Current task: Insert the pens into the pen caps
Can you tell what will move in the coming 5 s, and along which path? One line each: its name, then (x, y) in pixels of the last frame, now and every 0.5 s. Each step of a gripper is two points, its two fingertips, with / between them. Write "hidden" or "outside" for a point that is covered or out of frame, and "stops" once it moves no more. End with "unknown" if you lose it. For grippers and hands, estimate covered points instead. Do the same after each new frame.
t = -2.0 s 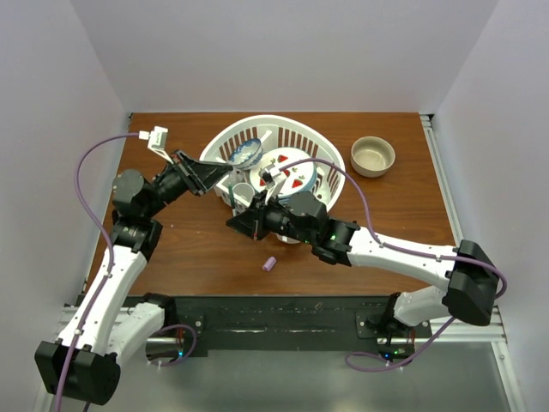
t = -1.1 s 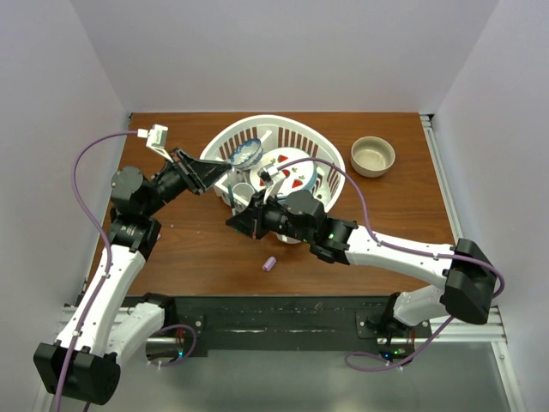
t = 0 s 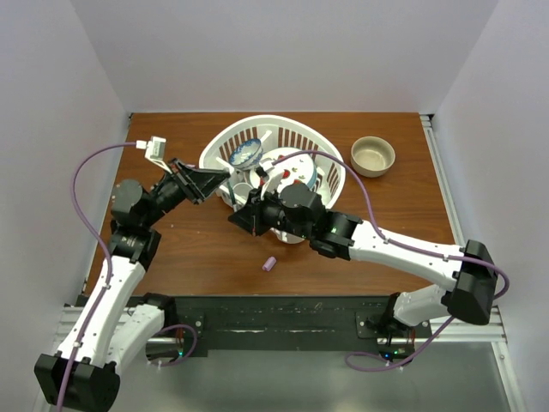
green pen: (232, 197) (228, 192) (228, 183) (237, 155) (315, 175) (354, 213) hidden (359, 245) stops
clear pen cap: (228, 179) (222, 176) (221, 168) (233, 135) (315, 156) (357, 197) hidden hidden hidden hidden hidden
robot's left gripper: (227, 174)/(228, 174) (223, 172)/(224, 172) (222, 176)/(224, 176) (229, 176)/(230, 177) (223, 166)/(239, 174) (194, 175)/(221, 176) (180, 183)/(209, 182) (180, 183)/(209, 182) (179, 184)/(208, 181) (148, 174)/(174, 158) (136, 157)/(158, 141)
robot's right gripper: (232, 215)/(232, 215) (230, 209)/(231, 208) (230, 198)/(230, 197) (237, 171)/(238, 170) (311, 185)/(312, 184) (355, 239)/(356, 239) (357, 255)/(358, 255) (354, 253)/(358, 254) (355, 247)/(362, 249) (352, 227)/(370, 232) (351, 215)/(370, 217)

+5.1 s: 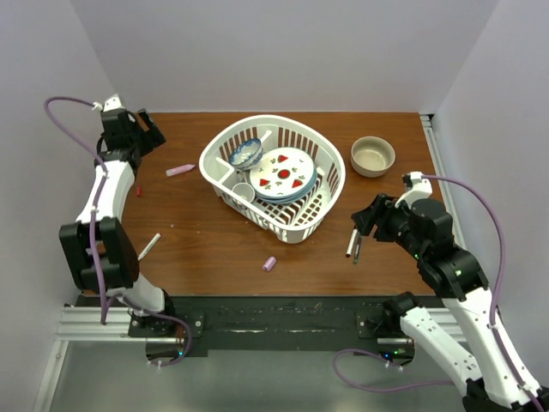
robot's left gripper: (137, 148)/(160, 135) (158, 162)/(179, 154) (164, 168)/(184, 162) (167, 174)/(184, 169) (166, 180)/(182, 176) (165, 170)/(182, 169) (173, 171)/(183, 171) (168, 173)/(178, 173) (169, 165)/(178, 165) (173, 172)/(175, 172) (167, 159)/(171, 158)
robot's right gripper: (353, 215)/(371, 217) (358, 214)/(376, 214) (358, 214)/(377, 215) (360, 215)/(378, 215) (360, 216)/(379, 216) (360, 216)/(379, 216) (361, 216)/(380, 215) (363, 215)/(382, 214) (363, 215)/(382, 214) (361, 214)/(380, 213) (334, 197)/(351, 197)

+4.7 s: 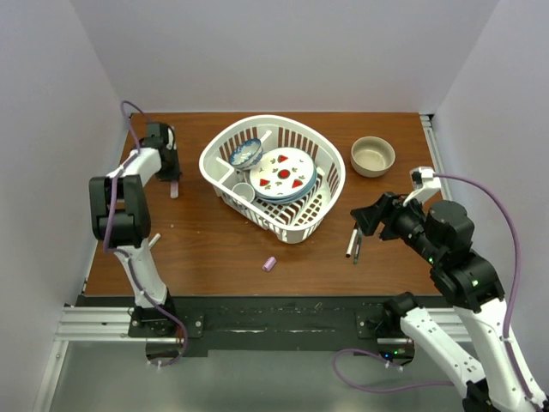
pink highlighter: (175, 183) (183, 159) (202, 164) (206, 166) (207, 166) (245, 166) (295, 167) (339, 169) (353, 173) (354, 174) (358, 174)
robot's left gripper: (173, 179)/(176, 178) (183, 150)/(187, 149) (203, 156)/(206, 155) (206, 160)/(209, 158) (205, 160)/(209, 159) (202, 170)/(215, 168) (226, 207)/(237, 211) (259, 256)/(272, 264) (258, 254)/(272, 262) (263, 254)/(276, 262) (266, 252)/(278, 259)
robot's right gripper: (352, 210)/(371, 209) (302, 194)/(319, 194) (214, 195)/(231, 191) (202, 179)/(218, 176) (205, 180)/(215, 178) (218, 182)/(222, 181) (288, 169)/(292, 169) (326, 183)/(329, 183) (339, 188)/(342, 187) (340, 189)/(343, 189) (344, 189)/(347, 188)

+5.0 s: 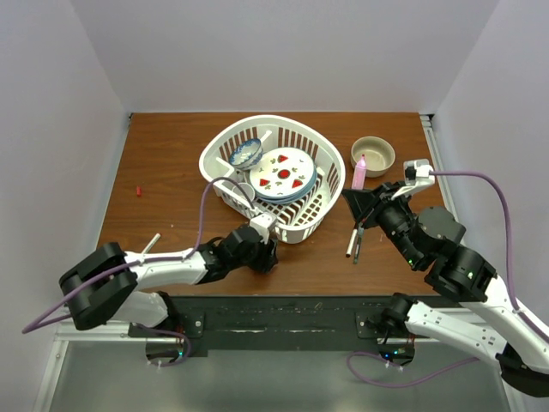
pink highlighter: (359, 174) (362, 174) (362, 174) (364, 174) (369, 175) (373, 176) (359, 190) (319, 215) (290, 220) (284, 218) (283, 218)
lilac highlighter cap: (269, 264) (269, 264) (269, 264) (270, 262) hidden (274, 266) (271, 263) (277, 223) (280, 191) (279, 181) (281, 181)
robot's left gripper: (265, 253)/(277, 260) (251, 255)/(265, 261) (255, 259)/(269, 266) (263, 260)/(275, 266) (269, 259)/(279, 264) (275, 264)/(277, 266) (268, 266)/(271, 268) (279, 224)/(282, 226) (279, 184)/(282, 187) (278, 177)/(280, 179) (281, 177)/(284, 179)
robot's right gripper: (344, 189)/(347, 188) (346, 188)/(350, 188) (346, 188)/(350, 188) (347, 188)/(351, 187) (352, 188)/(356, 187) (356, 190)/(359, 190) (351, 197)/(355, 196) (305, 235)/(306, 233) (279, 239)/(280, 236) (274, 236)/(274, 234) (273, 238)/(274, 235)

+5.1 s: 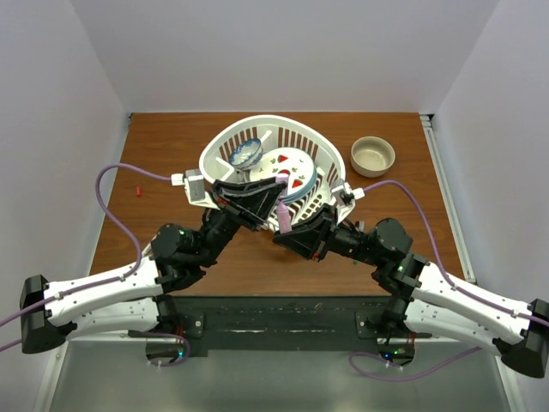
pink highlighter: (283, 218) (286, 213) (285, 210) (290, 207) (294, 207) (287, 212) (286, 214) (280, 216) (270, 211) (283, 196) (331, 185)
lilac highlighter cap: (281, 182) (282, 190) (282, 191) (287, 189) (291, 188) (281, 193) (281, 194) (270, 198) (257, 193) (274, 177) (329, 167)
robot's left gripper: (281, 178)/(284, 180) (282, 187)/(284, 190) (277, 195)/(278, 198) (280, 200)/(283, 217) (277, 177)/(287, 203) (289, 178)/(300, 201) (291, 186)/(292, 190) (285, 196)/(285, 201) (273, 191)/(272, 195) (282, 166)/(286, 179) (258, 161)/(279, 186)
robot's right gripper: (273, 238)/(274, 235) (275, 232)/(276, 230) (273, 234)/(274, 231) (284, 220)/(285, 216) (281, 227)/(281, 223) (276, 234)/(276, 230) (276, 235)/(277, 231) (276, 235)/(276, 232) (267, 227)/(268, 224) (275, 211)/(276, 207) (328, 200)/(332, 199)

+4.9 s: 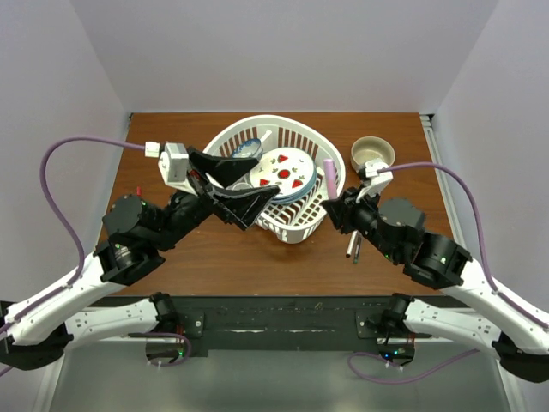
pink highlighter: (331, 185) hidden hidden (371, 248) stops
lilac highlighter cap: (329, 167) hidden hidden hidden (377, 234) stops
white pen: hidden hidden hidden hidden (148, 247) (148, 247) (148, 247) (148, 247) (148, 249) (149, 250) (162, 207)
robot's left gripper: (260, 160)/(280, 185) (249, 178)/(277, 194) (230, 177)/(261, 187) (218, 179)/(250, 181) (177, 180)/(206, 166) (121, 205)/(134, 180) (144, 251)/(143, 227) (154, 253)/(151, 236) (152, 254)/(150, 243) (152, 249)/(152, 249) (166, 205)/(166, 205)
robot's right gripper: (324, 200)/(328, 199) (361, 236)/(365, 237) (364, 246)/(367, 247) (365, 252)/(370, 254) (361, 241)/(372, 245) (356, 214)/(373, 218) (356, 213)/(372, 216) (356, 213)/(372, 215) (358, 208)/(374, 210) (353, 208)/(369, 209) (326, 202)/(340, 201)

